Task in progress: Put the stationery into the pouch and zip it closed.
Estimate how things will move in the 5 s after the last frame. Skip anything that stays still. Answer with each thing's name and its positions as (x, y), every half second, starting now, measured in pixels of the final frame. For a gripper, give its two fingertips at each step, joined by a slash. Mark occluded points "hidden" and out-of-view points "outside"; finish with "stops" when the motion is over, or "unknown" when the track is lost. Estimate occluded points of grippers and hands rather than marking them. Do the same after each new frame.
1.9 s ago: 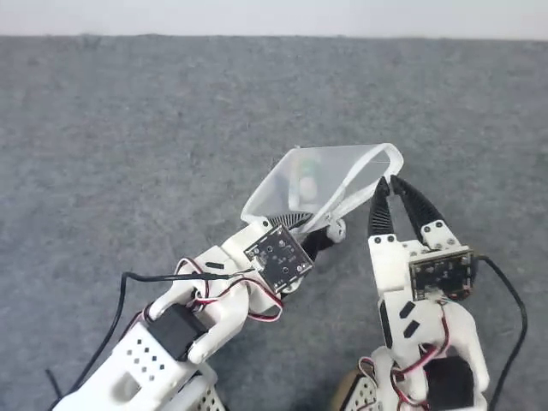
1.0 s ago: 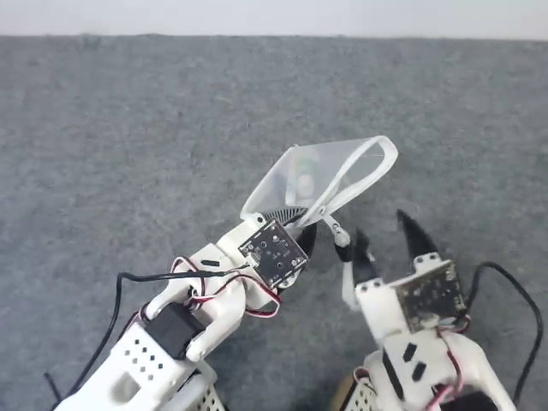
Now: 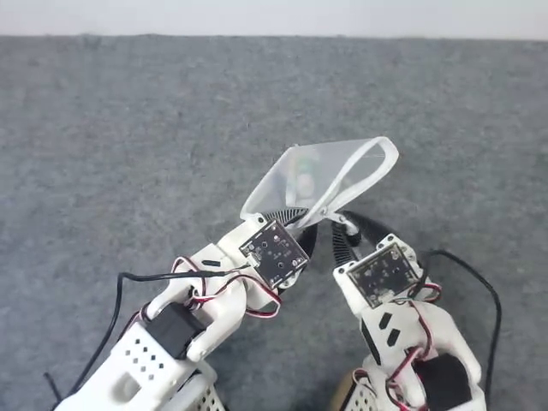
left gripper: (309, 209)/(314, 212) (310, 210)/(315, 213) (311, 209)/(316, 212) (314, 208)/(319, 212) (320, 209)/(324, 213) (323, 208)/(328, 212) (324, 206)/(329, 210) (325, 204)/(330, 208) stops
right gripper: (334, 218)/(342, 212) (344, 212)/(353, 207) (350, 204)/(360, 199) (343, 214)/(353, 209) (327, 235)/(336, 230) (326, 235)/(334, 231) (346, 202)/(356, 200) (367, 179)/(377, 177) (387, 170)/(397, 169) (399, 165)/(409, 165) (402, 161)/(412, 161)

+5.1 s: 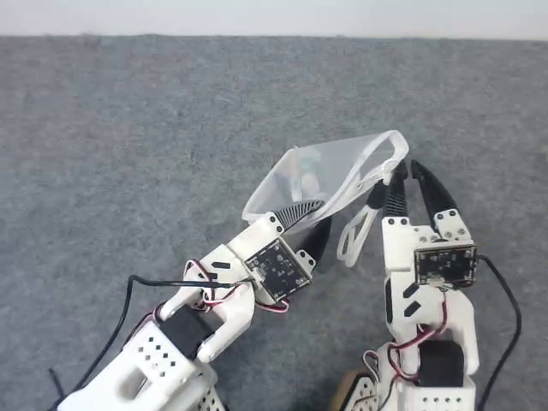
translucent mesh zipper pouch: (319, 178) (319, 178) (316, 177) (308, 176) (301, 174) (299, 181) (301, 200) (304, 221) (307, 243) stops
left gripper: (325, 201)/(330, 205) (325, 202)/(330, 207) (313, 201)/(324, 207) (283, 195)/(309, 205) (254, 189)/(294, 203) (220, 185)/(273, 197) (209, 192)/(259, 200) (203, 200)/(247, 205) (198, 209)/(235, 211) (194, 229)/(205, 231) (193, 251)/(204, 253)
right gripper: (402, 160)/(413, 160) (422, 131)/(433, 132) (435, 123)/(447, 124) (438, 144)/(453, 147) (441, 166)/(459, 170) (433, 198)/(450, 204) (424, 221)/(440, 227) (415, 241)/(431, 247) (406, 261)/(422, 266) (404, 272)/(419, 277) (403, 275)/(418, 279)

